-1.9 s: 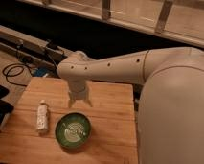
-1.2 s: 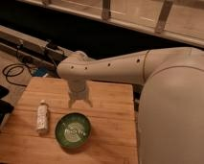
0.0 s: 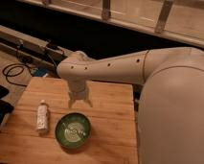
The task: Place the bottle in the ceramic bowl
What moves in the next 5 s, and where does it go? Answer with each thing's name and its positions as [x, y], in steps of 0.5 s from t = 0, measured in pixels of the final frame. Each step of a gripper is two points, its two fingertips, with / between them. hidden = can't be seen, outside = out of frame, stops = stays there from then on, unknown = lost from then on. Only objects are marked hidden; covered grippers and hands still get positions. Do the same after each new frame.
robot's right gripper: [72, 108]/[92, 106] [70, 104]/[90, 101] [61, 97]/[80, 93] [58, 97]/[76, 92] [59, 101]/[77, 93] [52, 103]/[70, 95] [45, 105]/[63, 96] [43, 105]/[59, 96] [31, 108]/[48, 95] [26, 111]/[42, 96] [32, 115]/[49, 102]

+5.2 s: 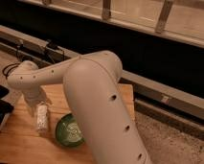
plastic bottle with white label: [42, 118] [42, 118] [42, 118] [42, 118] [39, 120] [35, 121] [33, 120] [37, 116] [41, 112] [56, 112] [74, 114]
robot's right gripper: [33, 117]/[49, 104] [29, 120]/[46, 108] [28, 120]/[44, 108] [30, 121]/[46, 109] [30, 125]/[46, 113] [28, 129]/[44, 117] [30, 131]/[46, 120] [38, 126]/[41, 123] [42, 120]/[43, 119] [59, 111]/[60, 110] [76, 119]/[77, 118]

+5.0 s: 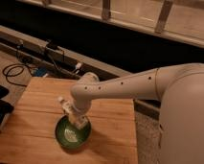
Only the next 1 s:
plastic bottle with white label: [74, 114] [76, 123] [76, 124]
robot's right gripper: [76, 119]/[77, 118] [78, 129]/[79, 127] [73, 133]/[84, 123]

